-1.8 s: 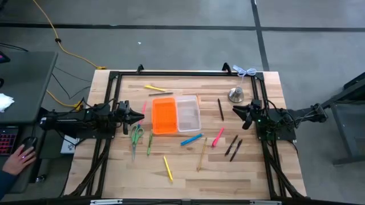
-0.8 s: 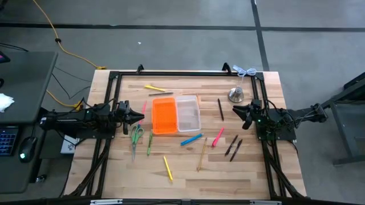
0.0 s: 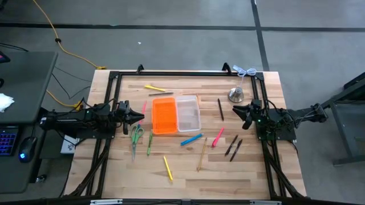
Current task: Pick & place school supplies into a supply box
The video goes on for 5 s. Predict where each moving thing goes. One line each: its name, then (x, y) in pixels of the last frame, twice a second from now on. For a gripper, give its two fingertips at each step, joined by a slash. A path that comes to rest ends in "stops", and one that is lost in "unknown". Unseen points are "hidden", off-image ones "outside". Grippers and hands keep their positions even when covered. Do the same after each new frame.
robot's left gripper: (144, 116)/(144, 118) (144, 116)/(144, 118) (144, 115)/(145, 118) (144, 114)/(143, 115) (144, 111)/(145, 112) (138, 122)/(140, 123) (136, 123)/(139, 124) (135, 125)/(138, 126) (134, 127)/(136, 128) (135, 130)/(137, 131) (133, 129)/(141, 132)

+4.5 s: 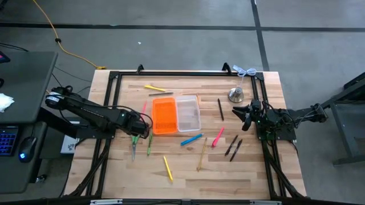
light pink pen: (142, 114) (142, 114) (142, 114) (142, 114) (146, 115) (150, 115) stops
robot's left gripper: (135, 130)/(137, 131) (133, 129)/(141, 132) (134, 128)/(142, 131) (134, 128)/(141, 131) (134, 130)/(141, 133) (134, 131)/(142, 134) (135, 130)/(143, 134) (139, 130)/(146, 133) (142, 131)/(146, 134) (140, 131)/(143, 132) (134, 130)/(136, 131)

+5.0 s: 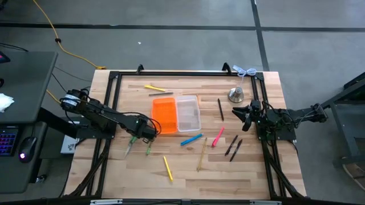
green-handled scissors: (134, 139) (129, 138) (132, 135) (145, 127) (157, 125) (164, 127) stops
orange pencil: (199, 106) (199, 106) (199, 106) (199, 106) (205, 104) (213, 101) stops
robot's left gripper: (134, 130)/(136, 131) (130, 128)/(132, 129) (134, 127)/(136, 128) (145, 115)/(146, 116) (152, 106)/(152, 106) (151, 105)/(152, 105) (153, 110)/(153, 111) (154, 118)/(155, 122) (157, 119)/(159, 126) (161, 118)/(161, 125) (163, 123)/(163, 129)

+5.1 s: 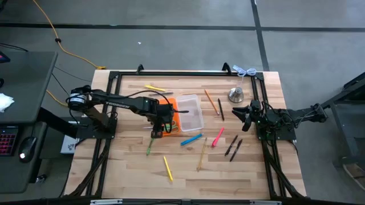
green-handled scissors: (164, 127) (164, 127) (164, 127) (164, 127) (165, 125) (168, 120) (174, 112) (185, 99) (193, 90) (198, 88) (197, 91)
robot's left gripper: (163, 123)/(163, 130) (163, 123)/(162, 130) (163, 123)/(162, 130) (161, 124)/(161, 131) (163, 124)/(163, 128) (164, 119)/(164, 124) (169, 113)/(170, 118) (180, 98)/(183, 102) (190, 91)/(194, 94) (197, 92)/(201, 93) (195, 94)/(199, 94)

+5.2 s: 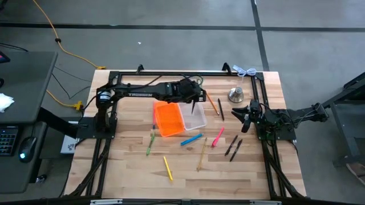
green-handled scissors: (196, 92) (193, 100) (192, 103) (191, 105) (190, 108) (190, 109) (191, 109) (193, 108) stops
robot's left gripper: (194, 96)/(199, 96) (193, 106)/(197, 105) (189, 107)/(193, 106) (189, 112)/(194, 111) (185, 113)/(190, 112) (185, 114)/(190, 114) (187, 113)/(191, 114) (188, 113)/(193, 115) stops

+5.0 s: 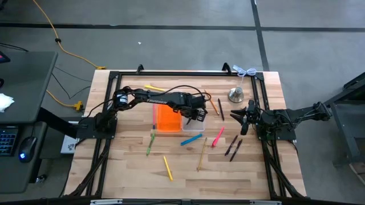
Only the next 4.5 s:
robot's left gripper: (191, 115)/(195, 116) (190, 114)/(195, 116) (189, 114)/(197, 117) (189, 104)/(198, 108) (185, 100)/(193, 106) (171, 91)/(179, 98) (164, 75)/(171, 82) (158, 67)/(164, 75) (151, 72)/(156, 79) (152, 81)/(155, 89)

